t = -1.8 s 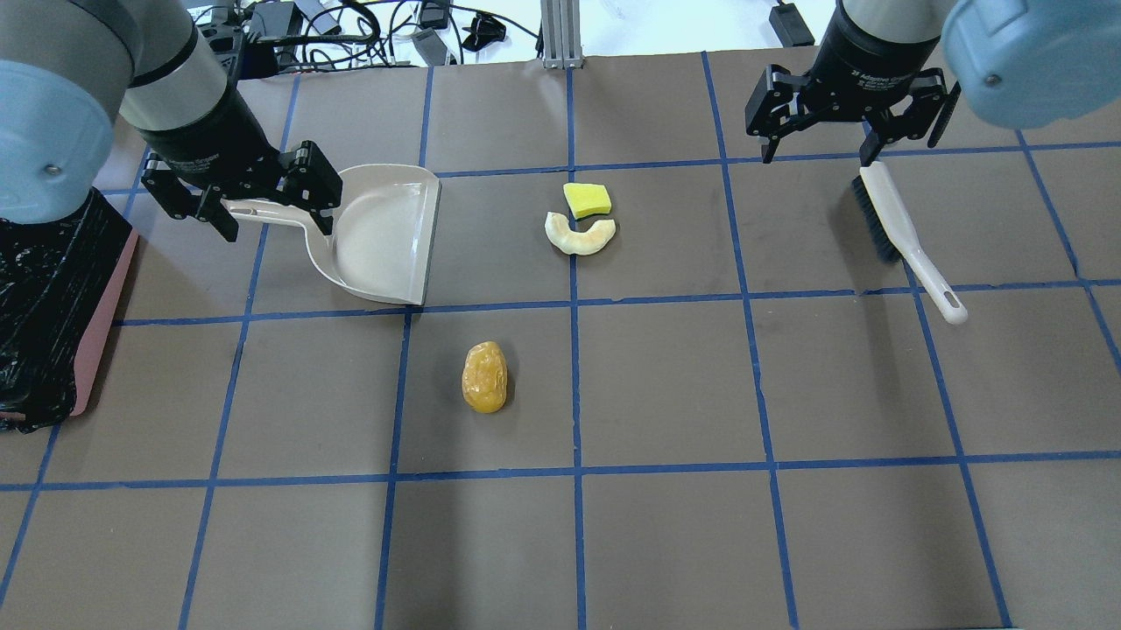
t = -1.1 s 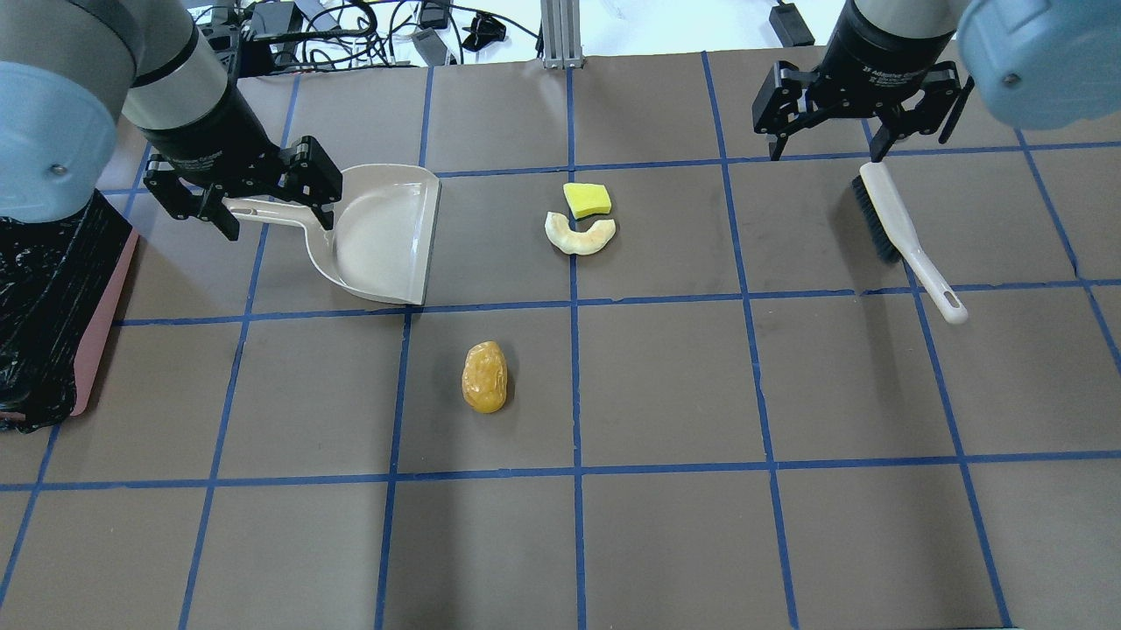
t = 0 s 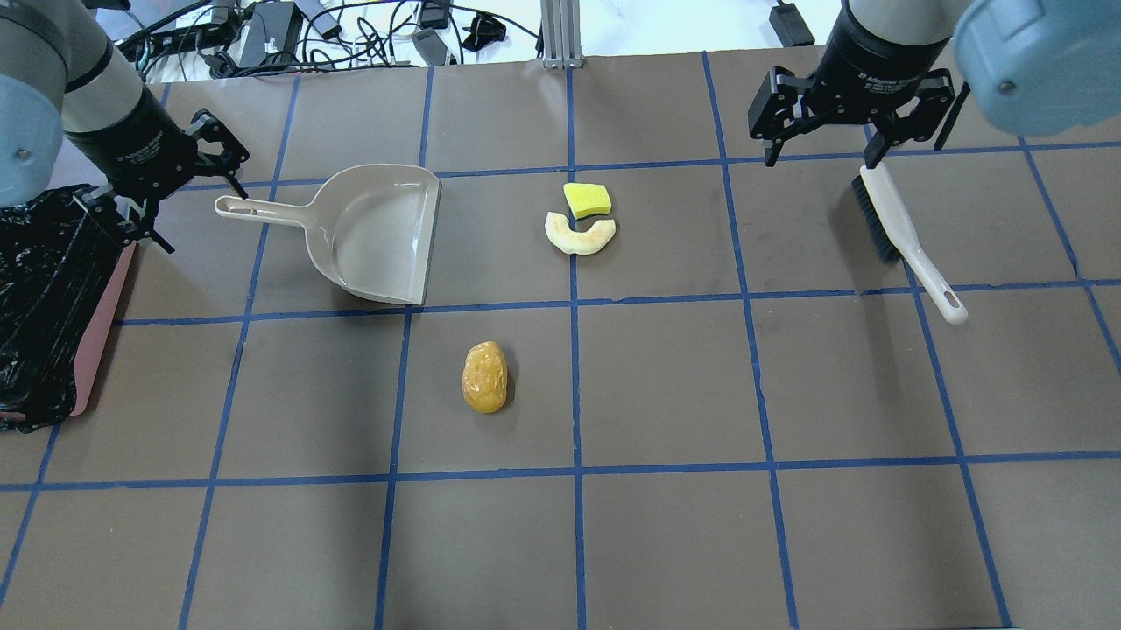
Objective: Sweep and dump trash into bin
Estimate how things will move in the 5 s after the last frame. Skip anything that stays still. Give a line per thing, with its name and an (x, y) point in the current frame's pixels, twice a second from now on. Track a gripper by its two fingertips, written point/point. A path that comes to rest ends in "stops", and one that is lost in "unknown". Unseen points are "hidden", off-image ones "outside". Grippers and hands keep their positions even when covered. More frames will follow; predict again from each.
beige dustpan: (357, 229) (357, 229) (357, 229) (357, 229) (357, 229) (357, 229) (357, 229) (357, 229) (352, 231) (367, 210) (396, 194)
robot's left gripper: (175, 248)/(241, 199) (202, 246)/(237, 189) (211, 220)/(231, 165) (227, 203)/(241, 152) (236, 231)/(250, 183) (224, 239)/(243, 192) (235, 222)/(251, 172) (246, 245)/(262, 200) (247, 232)/(253, 215) (260, 217)/(263, 199) (292, 191)/(295, 172)
robot's right gripper: (771, 159)/(863, 161) (766, 161)/(856, 164) (792, 161)/(881, 161) (858, 181)/(941, 172) (892, 206)/(967, 196) (911, 253)/(976, 241) (911, 273)/(976, 257) (921, 306)/(983, 291) (915, 308)/(978, 296) (910, 297)/(966, 288) (912, 300)/(962, 292)

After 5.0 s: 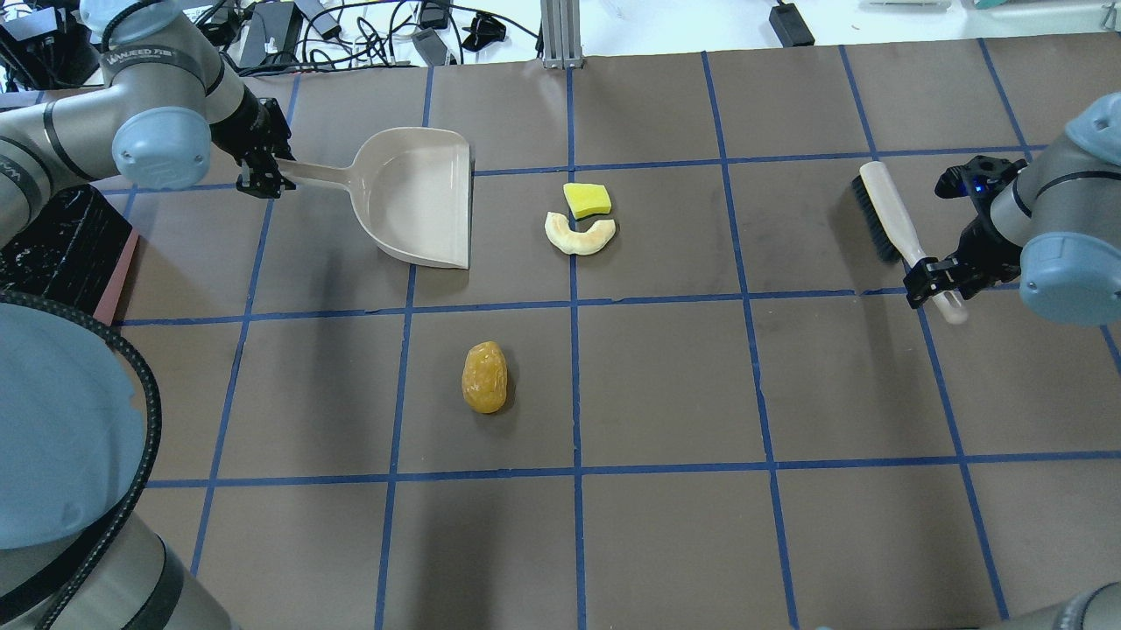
beige dustpan: (396, 194) (410, 191) (427, 193) (439, 197) (452, 208) (464, 215) (472, 217) (480, 219) (483, 221) (482, 221) (457, 213)
white hand brush with black bristles: (902, 234) (897, 234) (902, 220) (894, 187) (809, 173) (704, 194) (651, 218) (600, 240) (581, 236) (567, 236) (594, 268)
yellow sponge piece: (587, 200) (587, 200) (587, 200) (587, 200) (587, 200) (587, 200) (579, 199) (570, 199) (523, 218) (479, 234) (453, 226)
pale curved peel piece: (580, 236) (580, 236) (580, 236) (580, 236) (580, 236) (580, 236) (566, 239) (552, 242) (529, 251) (505, 258) (483, 249)
robot's left gripper: (292, 191)/(295, 172) (307, 185)/(310, 166) (329, 187)/(333, 168) (339, 192)/(343, 173) (353, 205)/(358, 187) (365, 209)/(369, 191) (370, 207)/(375, 189) (381, 209)/(386, 190) (386, 212)/(392, 195) (386, 212)/(392, 194) (367, 201)/(371, 182)
robot's right gripper: (912, 300)/(962, 292) (921, 303)/(942, 300) (925, 297)/(943, 294) (915, 254)/(934, 252) (819, 234)/(839, 234) (700, 258)/(719, 259) (634, 297)/(653, 299) (585, 303)/(604, 304) (539, 302)/(558, 304) (562, 292)/(581, 293) (628, 281)/(649, 282)

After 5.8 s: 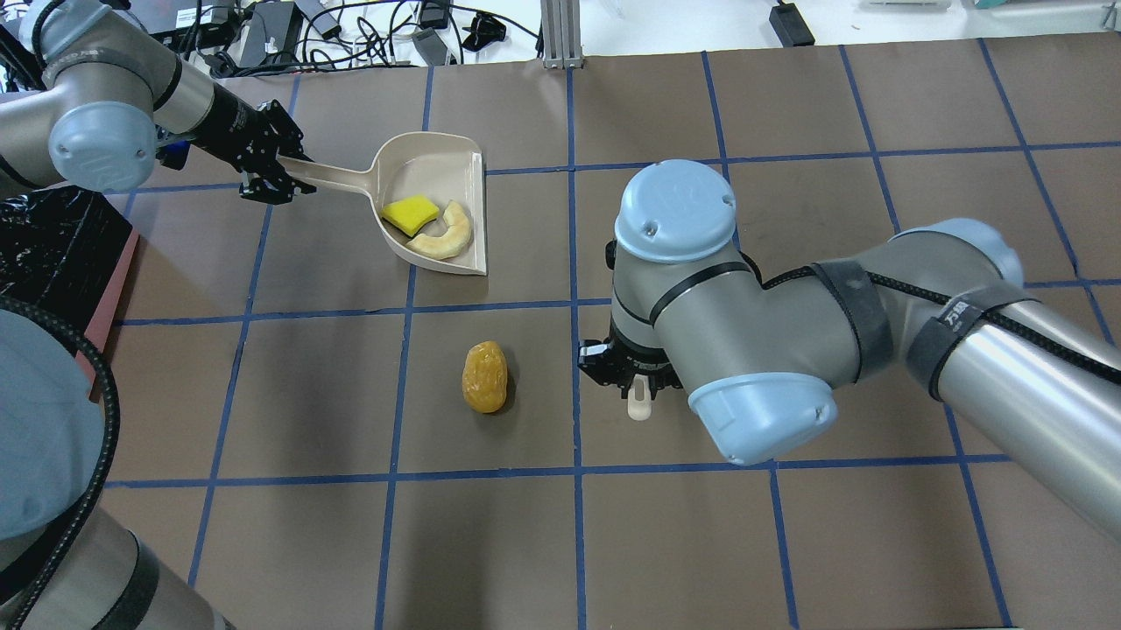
beige dustpan: (415, 200) (405, 219) (396, 233) (392, 235) (391, 238) (391, 238) (391, 238) (390, 237) (389, 232) (386, 244) (378, 282)
white hand brush with black bristles: (638, 320) (619, 344) (598, 370) (575, 397) (559, 411) (557, 413) (557, 413) (557, 413) (557, 413) (555, 418) (548, 429)
yellow sponge piece: (410, 214) (400, 234) (393, 248) (388, 250) (387, 254) (387, 254) (387, 254) (388, 252) (388, 245) (384, 256) (376, 294)
pale curved peel piece: (445, 234) (433, 254) (425, 268) (422, 270) (420, 271) (420, 271) (420, 271) (423, 269) (423, 264) (418, 278) (413, 321)
robot's left gripper: (315, 194)/(318, 175) (300, 214)/(305, 195) (295, 233)/(300, 214) (289, 235)/(292, 225) (274, 248)/(286, 220) (285, 239)/(295, 201) (280, 236)/(283, 198) (283, 253)/(286, 217) (284, 240)/(286, 221) (283, 243)/(287, 223) (263, 286)/(268, 265)
robot's right gripper: (626, 389)/(649, 390) (612, 410)/(634, 412) (585, 442)/(607, 444) (555, 475)/(577, 478) (541, 492)/(564, 495) (540, 491)/(562, 494) (539, 492)/(562, 495) (540, 493)/(563, 496) (540, 493)/(562, 496) (539, 494)/(562, 498) (533, 507)/(555, 511)

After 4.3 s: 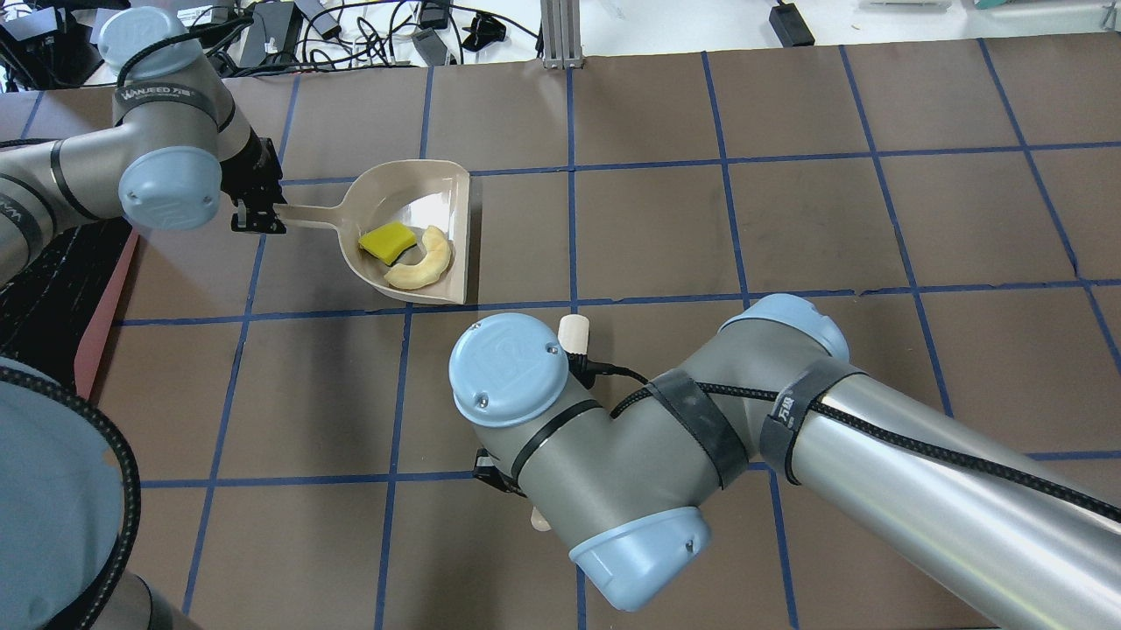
beige dustpan: (389, 229) (381, 267) (373, 306) (365, 344) (381, 365) (406, 371) (425, 367) (434, 353) (437, 332) (401, 277) (331, 228)
white hand brush with black bristles: (557, 413) (551, 424) (541, 438) (528, 454) (511, 443) (483, 421) (473, 420) (494, 402) (524, 376) (606, 306) (716, 228)
yellow sponge piece: (387, 241) (379, 279) (371, 318) (361, 357) (375, 376) hidden (422, 380) hidden hidden (395, 292) (325, 247)
pale curved peel piece: (420, 261) (415, 304) (409, 344) (401, 383) (417, 396) hidden hidden hidden hidden (425, 317) (356, 270)
orange-brown potato: hidden hidden hidden (485, 378) (482, 377) (461, 361) (456, 338) (461, 319) (458, 294) (417, 240) (347, 193)
robot's left gripper: (281, 233)/(284, 214) (280, 277)/(285, 256) (237, 304)/(242, 282) (245, 355)/(249, 333) (263, 382)/(266, 359) (291, 386)/(294, 363) (315, 380)/(318, 357) (336, 366)/(339, 343) (334, 356)/(336, 334) (288, 295)/(290, 273) (217, 255)/(219, 233)
robot's right gripper: (539, 493)/(562, 496) (538, 499)/(560, 503) (526, 519)/(549, 522) (511, 541)/(534, 544) (491, 525)/(514, 528) (450, 500)/(472, 504) (441, 505)/(462, 508) (456, 489)/(479, 493) (502, 464)/(526, 467) (586, 392)/(610, 393) (733, 295)/(758, 294)

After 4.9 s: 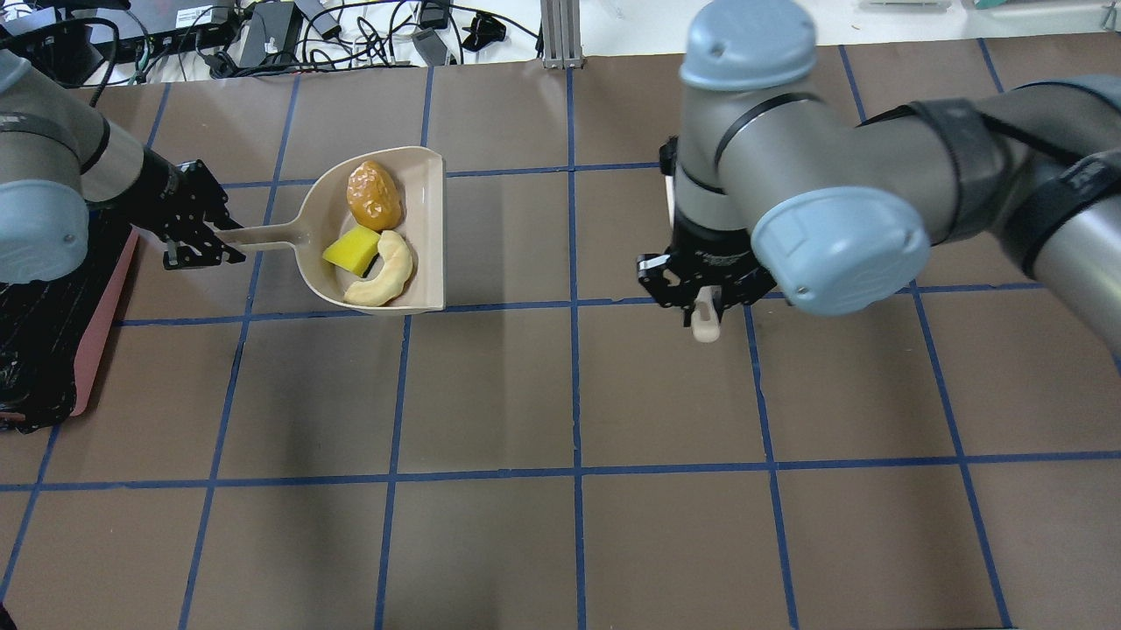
beige dustpan: (357, 231) (264, 219) (173, 203) (85, 181) (30, 201) (5, 219) hidden hidden hidden hidden hidden
white hand brush with black bristles: (687, 240) (791, 198) (878, 168) (906, 171) (891, 177) (883, 183) (889, 197) (903, 213) (905, 213) (898, 212) (894, 217)
yellow sponge piece: (352, 250) (257, 239) (165, 224) (83, 201) hidden hidden hidden hidden hidden hidden hidden
pale curved peel piece: (384, 273) (286, 263) (191, 247) (111, 224) (35, 234) hidden hidden hidden hidden hidden hidden
orange-brown potato: (373, 196) (282, 184) (190, 168) (106, 146) (35, 168) hidden hidden hidden hidden hidden hidden
robot's left gripper: (241, 261)/(243, 239) (144, 248)/(148, 226) (46, 230)/(51, 208) outside outside outside outside outside outside outside outside
robot's right gripper: (688, 320)/(712, 319) (828, 254)/(854, 251) (893, 241)/(917, 239) (926, 239)/(949, 238) (904, 243)/(925, 242) (897, 244)/(917, 243) (900, 256)/(920, 255) (922, 279)/(942, 279) (924, 275)/(943, 275) (913, 275)/(933, 274) (911, 279)/(930, 279)

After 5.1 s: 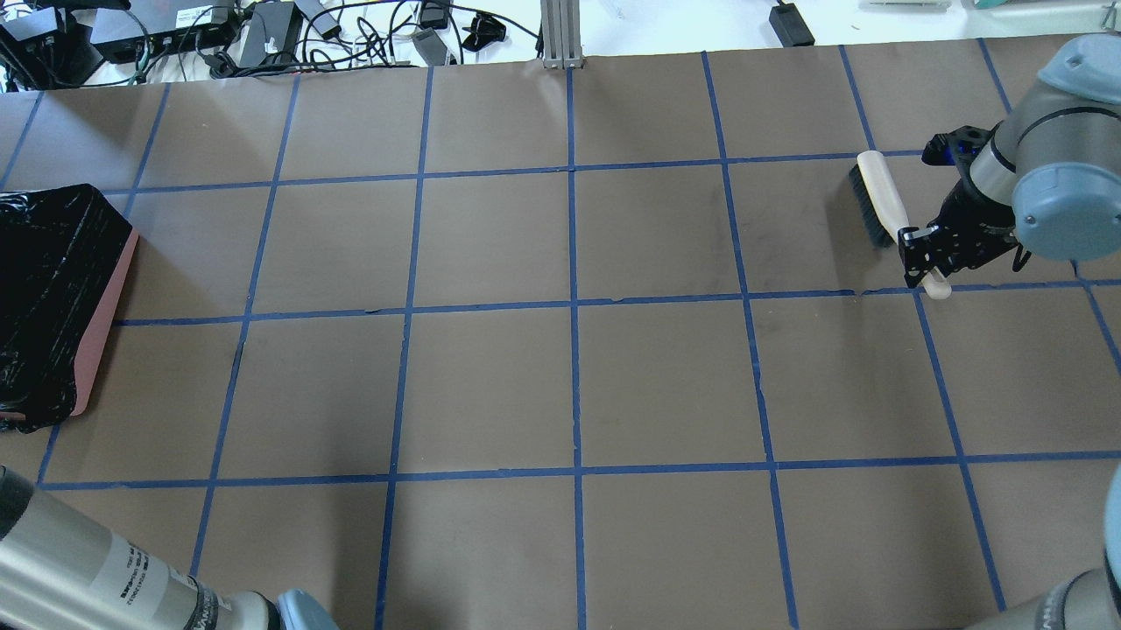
beige dustpan: hidden hidden hidden hidden hidden hidden hidden hidden (3, 96) (25, 112) (95, 144)
white hand brush with black bristles: (893, 219) (891, 224) (899, 240) stops
robot's right gripper: (910, 281)/(929, 280) (909, 282)/(928, 281) (905, 272)/(937, 272) (900, 258)/(957, 257) (905, 225)/(978, 220) (889, 202)/(969, 195) (837, 190)/(921, 182) (807, 191)/(893, 188) (772, 195)/(860, 193) (758, 192)/(847, 190) (757, 195)/(845, 192)

